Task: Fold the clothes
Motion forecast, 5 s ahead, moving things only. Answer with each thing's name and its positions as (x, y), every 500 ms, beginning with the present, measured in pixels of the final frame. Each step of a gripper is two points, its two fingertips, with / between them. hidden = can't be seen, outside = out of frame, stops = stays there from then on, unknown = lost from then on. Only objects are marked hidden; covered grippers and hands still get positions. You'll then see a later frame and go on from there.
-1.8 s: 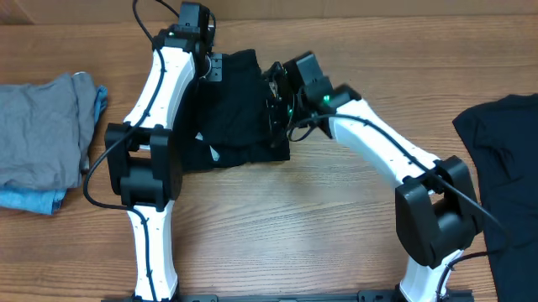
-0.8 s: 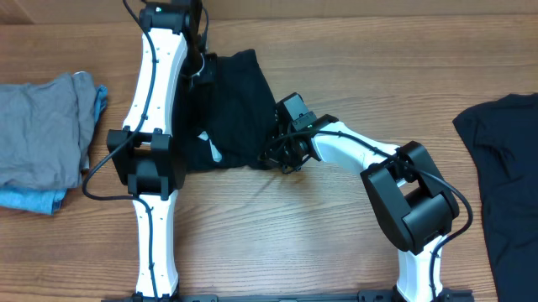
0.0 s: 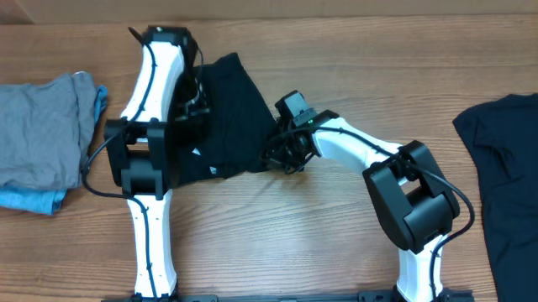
black shorts: (217, 123) (217, 123) (217, 123) (218, 124) (219, 124) (221, 123) (221, 123) (218, 127) (257, 117) (272, 115) (271, 116)
robot's left gripper: (203, 136)/(203, 136) (169, 77)/(192, 70) (178, 121)/(204, 114) (183, 144)/(208, 138) (181, 121)/(207, 123) (179, 95)/(218, 95) (144, 144)/(176, 123) (152, 160)/(183, 140) (173, 140)/(203, 131) (222, 106)/(247, 103) (248, 115)/(256, 114)
robot's right gripper: (266, 166)/(266, 166) (255, 103)/(276, 90) (232, 100)/(249, 85) (251, 120)/(266, 110) (279, 153)/(292, 147) (274, 93)/(308, 83) (254, 106)/(276, 95) (249, 117)/(259, 111) (310, 108)/(311, 108) (302, 103)/(305, 102) (295, 98)/(300, 95)

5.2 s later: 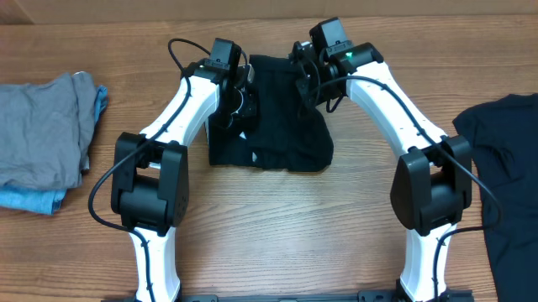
black shorts: (271, 116) (272, 116) (264, 115) (280, 112) (290, 114) (277, 117) (248, 128) (251, 128) (262, 126) (273, 124) (254, 133)
robot's left gripper: (249, 116)/(260, 114) (242, 118)/(264, 116) (241, 118)/(264, 116) (239, 107)/(262, 106) (284, 119)/(284, 119) (283, 115)/(283, 115) (232, 106)/(232, 106) (209, 101)/(209, 101) (226, 124)/(226, 124) (240, 139)/(240, 139) (191, 109)/(191, 109)
robot's right gripper: (299, 99)/(308, 95) (329, 125)/(344, 125) (285, 124)/(297, 120) (319, 110)/(319, 110) (328, 111)/(328, 111) (285, 130)/(285, 130) (261, 132)/(261, 132) (267, 135)/(267, 135) (298, 126)/(298, 126) (280, 121)/(281, 121) (255, 148)/(255, 148)

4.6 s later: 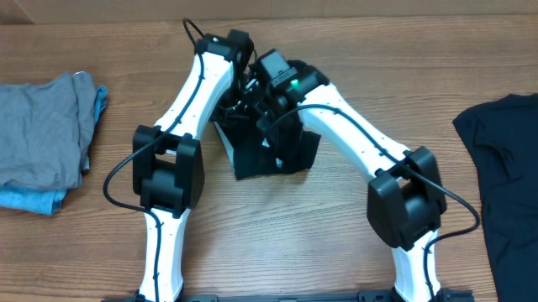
black shorts: (269, 124) (248, 137) (229, 148) (234, 143) (245, 138) (250, 138) (250, 138) (250, 138) (250, 137) (265, 131) (286, 125)
robot's left gripper: (233, 128)/(233, 128) (175, 107)/(175, 107) (207, 90)/(223, 86) (206, 88)/(233, 84) (183, 97)/(215, 90) (174, 114)/(210, 105) (167, 124)/(201, 110) (172, 123)/(198, 112) (183, 124)/(202, 115) (211, 149)/(214, 148) (210, 149)/(214, 147)
robot's right gripper: (271, 132)/(272, 131) (256, 150)/(256, 150) (235, 175)/(235, 175) (233, 184)/(241, 166) (294, 121)/(324, 106) (253, 140)/(277, 125) (233, 182)/(250, 162) (244, 166)/(252, 157) (245, 157)/(245, 157) (274, 130)/(274, 130) (402, 87)/(443, 94)

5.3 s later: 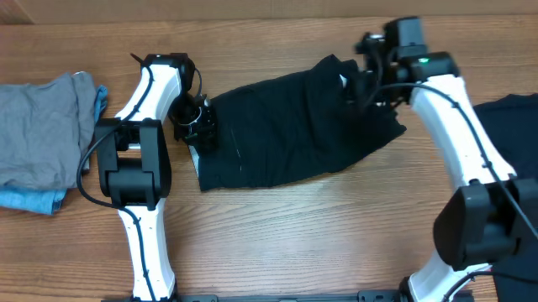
robot's left gripper: (210, 148)/(216, 145) (209, 147)/(219, 144) (208, 147)/(219, 143) (207, 146)/(220, 141) (207, 145)/(221, 140) (206, 145)/(221, 139) (198, 130)/(212, 126) (225, 108)/(232, 107) (219, 146)/(223, 145) (199, 119)/(206, 117) (220, 119)/(220, 119)
robot's right gripper: (346, 93)/(366, 89) (330, 77)/(330, 77) (371, 74)/(398, 71) (380, 108)/(403, 101) (372, 112)/(391, 105) (399, 120)/(399, 120) (425, 123)/(453, 132) (353, 70)/(354, 70) (341, 87)/(341, 87) (372, 67)/(372, 67) (365, 135)/(365, 135)

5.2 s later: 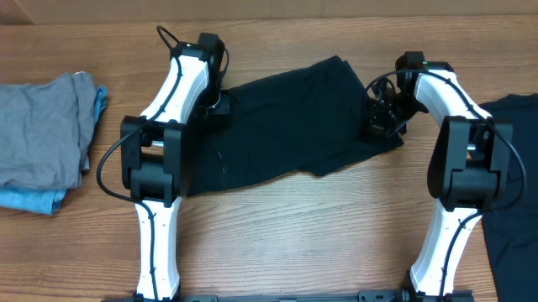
black shorts: (283, 125) (283, 125) (282, 125) (280, 123) (264, 118) (262, 112) (264, 107) (264, 103) (262, 103) (267, 104) (271, 105)
robot's left gripper: (214, 122)/(214, 122) (160, 94)/(202, 90) (161, 130)/(196, 124) (169, 122)/(186, 119) (163, 102)/(164, 102) (157, 100)/(159, 100) (157, 75)/(159, 76) (140, 67)/(179, 68) (155, 112)/(187, 103) (158, 109)/(184, 101) (161, 82)/(161, 82)
robot's right gripper: (364, 135)/(364, 135) (360, 134)/(365, 135) (359, 129)/(364, 131) (358, 126)/(364, 128) (362, 120)/(363, 121) (365, 125)/(389, 135) (361, 124)/(383, 130) (336, 101)/(336, 101) (337, 109)/(337, 109) (337, 110)/(337, 110) (335, 104)/(335, 104)

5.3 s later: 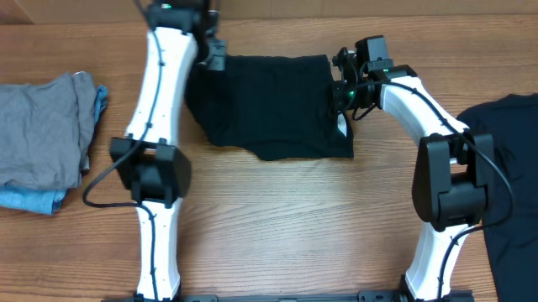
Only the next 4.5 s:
black shorts: (274, 106) (294, 110) (299, 111) (310, 112) stops
robot's left gripper: (208, 68)/(209, 68) (278, 81)/(280, 82) (308, 104)/(312, 107) (337, 102)/(360, 112) (229, 56)/(257, 51) (229, 91)/(259, 87) (229, 88)/(260, 84) (228, 88)/(262, 84) (228, 88)/(262, 84) (261, 99)/(286, 94)
robot's right gripper: (332, 100)/(332, 100) (378, 99)/(378, 99) (375, 99)/(375, 99) (371, 97)/(371, 97) (339, 77)/(339, 77) (298, 104)/(298, 104) (346, 104)/(346, 104) (330, 120)/(330, 119) (328, 152)/(332, 151) (327, 152)/(332, 151)

